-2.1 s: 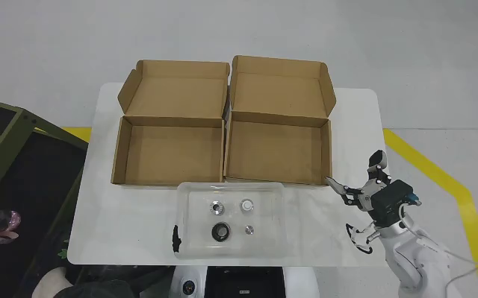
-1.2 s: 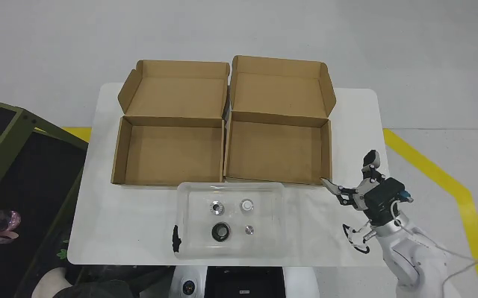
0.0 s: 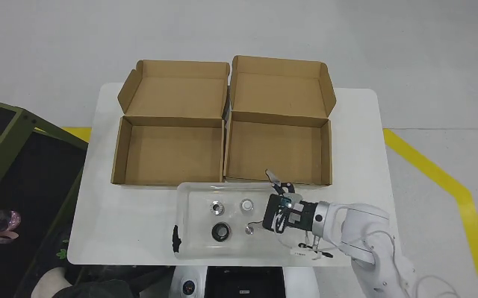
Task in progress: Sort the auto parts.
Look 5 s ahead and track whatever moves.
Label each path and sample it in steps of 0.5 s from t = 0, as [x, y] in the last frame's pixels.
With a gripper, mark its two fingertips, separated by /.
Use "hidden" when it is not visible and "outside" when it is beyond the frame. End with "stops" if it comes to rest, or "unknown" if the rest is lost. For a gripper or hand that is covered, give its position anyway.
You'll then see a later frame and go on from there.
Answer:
small white bottle: [246, 206] [246, 206] [246, 206] [246, 206] [246, 206] [245, 206] [238, 205] [232, 195] [243, 171] [251, 158] [249, 145]
robot's right gripper: [249, 226]/[265, 173] [241, 240]/[250, 186] [239, 243]/[246, 190] [237, 235]/[246, 191] [238, 218]/[244, 194] [237, 215]/[240, 200] [226, 218]/[228, 202] [221, 203]/[224, 184] [239, 177]/[243, 159] [245, 164]/[250, 147] [243, 148]/[250, 134]

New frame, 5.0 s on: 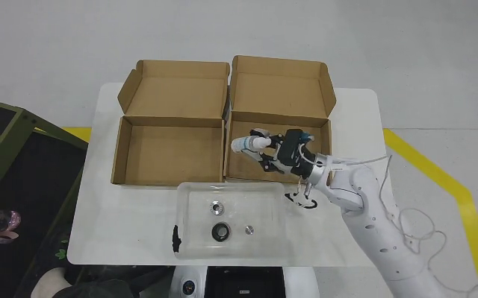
small white bottle: [249, 145] [250, 135] [249, 132] stops
robot's right gripper: [243, 148]/[250, 134] [243, 134]/[250, 123] [243, 133]/[250, 123] [240, 136]/[251, 121] [232, 143]/[253, 110] [232, 177]/[251, 127] [235, 216]/[247, 160] [240, 243]/[244, 187] [243, 248]/[245, 195] [245, 244]/[246, 199] [247, 244]/[247, 204]

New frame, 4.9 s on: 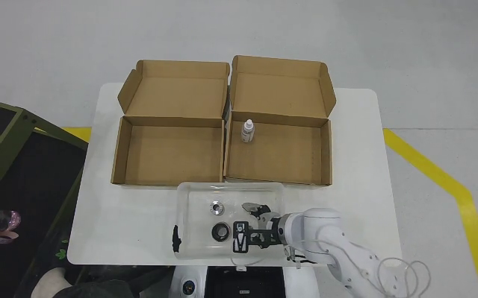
small metal fitting: hidden hidden hidden hidden [232, 194] [240, 179] [249, 163] [253, 152] hidden hidden hidden
robot's right gripper: [247, 245]/[247, 203] [246, 240]/[246, 209] [245, 229]/[245, 225] [235, 216]/[235, 212] [229, 199]/[230, 194] [237, 181]/[238, 176] [247, 164]/[249, 159] [249, 153]/[251, 149] [253, 148]/[254, 144] stops

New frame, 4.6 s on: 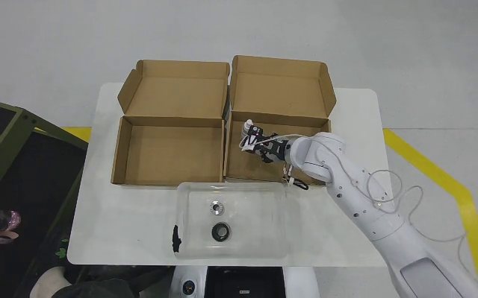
robot's right gripper: [255, 147]/[256, 143] [254, 150]/[258, 140] [254, 150]/[262, 133] [253, 164]/[262, 142] [235, 195]/[240, 168] [214, 218]/[215, 191] [210, 219]/[210, 194] [213, 217]/[213, 192] [214, 215]/[214, 192] [212, 214]/[212, 200] [205, 216]/[205, 202]

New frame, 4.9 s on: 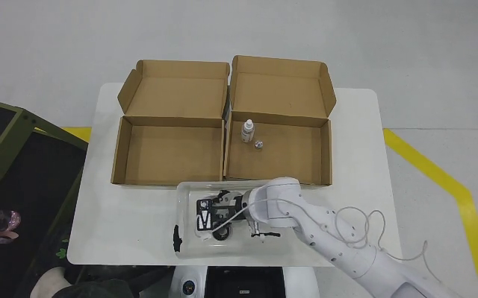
silver metal bushing: hidden hidden hidden [202, 180] [200, 163] [197, 146] hidden hidden hidden [205, 139] [205, 139]
robot's right gripper: [206, 216]/[206, 202] [201, 211]/[202, 196] [200, 203]/[201, 186] [197, 187]/[200, 171] [193, 167]/[197, 152] [191, 151]/[196, 137] [195, 141]/[200, 130] [198, 142]/[202, 130] [194, 144]/[201, 126] [177, 154]/[182, 130] [184, 185]/[187, 157]

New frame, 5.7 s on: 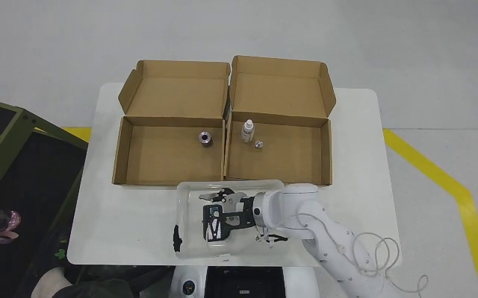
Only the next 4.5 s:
black bearing ring: [221, 231] hidden hidden hidden hidden hidden [208, 228] [203, 216] [199, 203] [196, 186]
robot's right gripper: [204, 222]/[203, 194] [212, 234]/[210, 207] [218, 246]/[215, 214] [221, 249]/[217, 210] [218, 246]/[215, 212] [212, 243]/[210, 221] [206, 240]/[205, 217] [199, 228]/[199, 204] [195, 216]/[196, 191] [191, 198]/[194, 173]

